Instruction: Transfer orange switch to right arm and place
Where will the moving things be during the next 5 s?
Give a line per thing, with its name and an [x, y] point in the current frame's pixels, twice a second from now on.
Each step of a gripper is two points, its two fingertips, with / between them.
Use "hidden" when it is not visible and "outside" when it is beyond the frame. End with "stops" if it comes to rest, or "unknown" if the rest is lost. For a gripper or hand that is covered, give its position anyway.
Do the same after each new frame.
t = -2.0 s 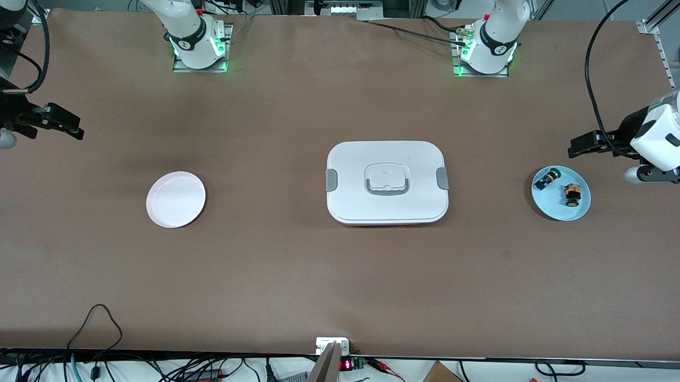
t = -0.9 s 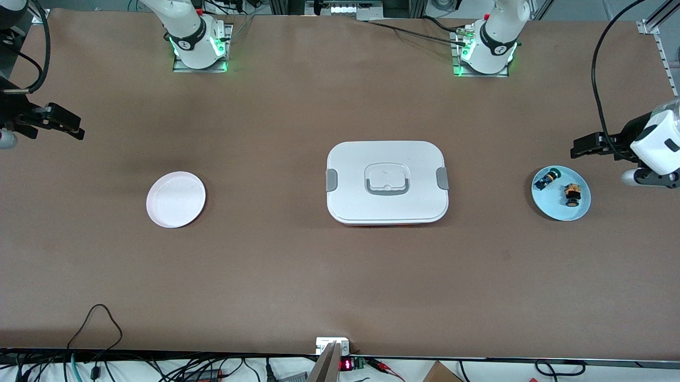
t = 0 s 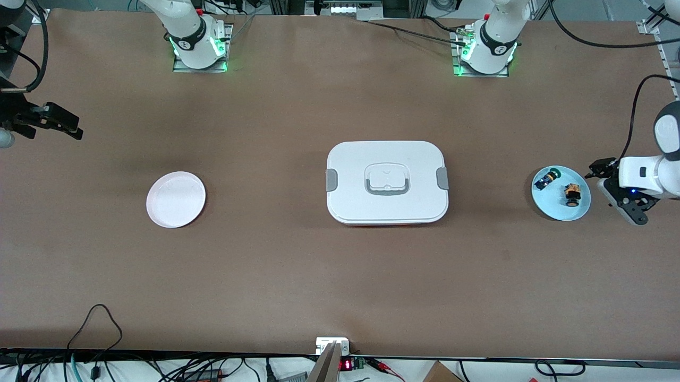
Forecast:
orange and black switch: [573, 195] [573, 195] [573, 195] [573, 195] [573, 195] [573, 195] [573, 197] [565, 199] [523, 191] [448, 165] [388, 142]
robot's left gripper: [589, 177]/[610, 203] [583, 187]/[590, 215] [583, 187]/[583, 215] [579, 183]/[575, 210] [576, 179]/[573, 205] [574, 180]/[571, 206] [572, 186]/[569, 206] [566, 191]/[567, 213] [517, 182]/[517, 206] [452, 151]/[446, 179] [360, 115]/[354, 148]
robot's right gripper: [35, 135]/[79, 136] [36, 135]/[79, 136] [36, 135]/[79, 136] [46, 139]/[89, 139] [76, 142]/[112, 139] [133, 147]/[157, 139] [193, 158]/[198, 151] [247, 148]/[245, 142] [289, 146]/[283, 140] [326, 147]/[326, 143] [339, 145]/[339, 142]

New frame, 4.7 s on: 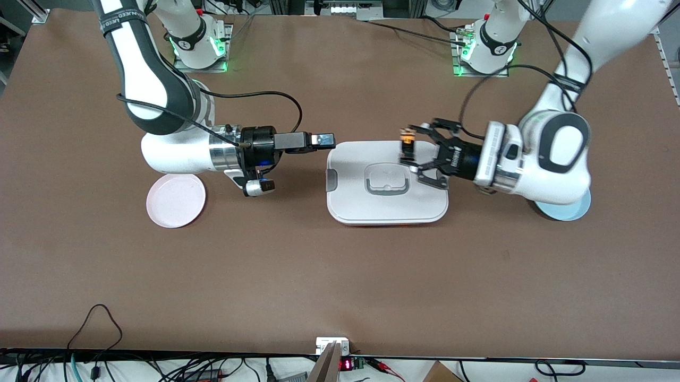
orange and black switch: [407, 147] [372, 138] [338, 128] [336, 127] [336, 127] [336, 127] [336, 127] [337, 126] [339, 125] [346, 124] [344, 125]
robot's left gripper: [407, 129]/[399, 160] [341, 111]/[338, 145] [333, 109]/[330, 144] [333, 110]/[330, 144] [333, 110]/[330, 145] [333, 110]/[330, 145] [333, 109]/[330, 145] [333, 109]/[330, 145] [343, 112]/[341, 157] [398, 145]/[399, 189] [428, 163]/[432, 206]

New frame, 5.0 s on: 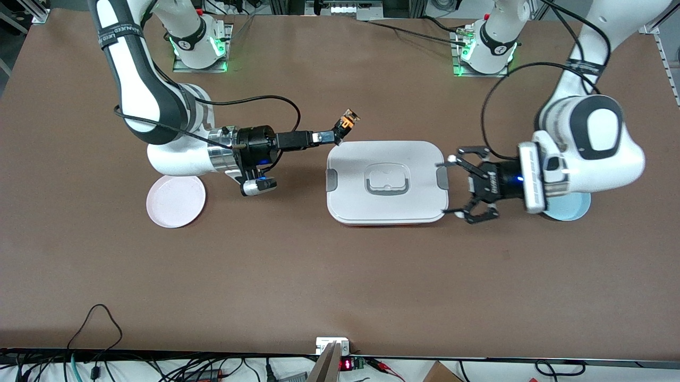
orange and black switch: [344, 125] [316, 132] [287, 139] [258, 146] [224, 154] [190, 164] hidden hidden hidden hidden hidden
robot's left gripper: [437, 168]/[442, 211] [517, 201]/[532, 235] [580, 203]/[606, 234] [621, 185]/[659, 209] [612, 163]/[656, 171] [604, 153]/[648, 157] [603, 153]/[647, 157] [602, 153]/[645, 158] [601, 153]/[645, 157] [590, 153]/[633, 155] [586, 153]/[629, 156]
robot's right gripper: [339, 137]/[337, 136] [307, 153]/[308, 149] [280, 154]/[283, 149] [254, 157]/[259, 151] [223, 162]/[229, 154] [189, 172]/[195, 162] [159, 192]/[166, 181] [161, 204]/[167, 192] [174, 205]/[179, 194] [165, 205]/[169, 194] [169, 203]/[172, 191]

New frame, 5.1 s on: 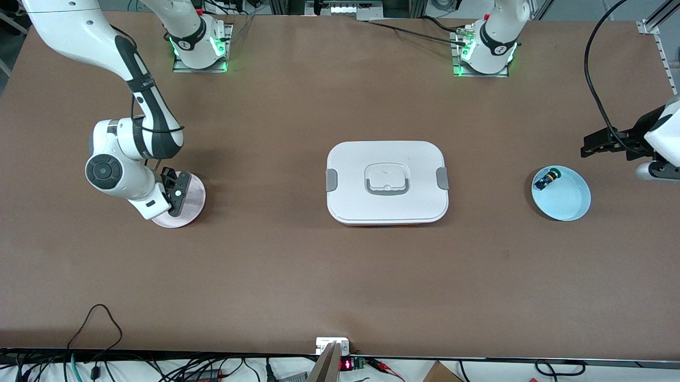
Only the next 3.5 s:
robot's right gripper: [170, 202]/[174, 191] [163, 210]/[175, 183] [151, 204]/[172, 181] [133, 168]/[165, 161] [81, 160]/[121, 157] [40, 139]/[82, 144] [46, 126]/[86, 129] [38, 120]/[80, 122]

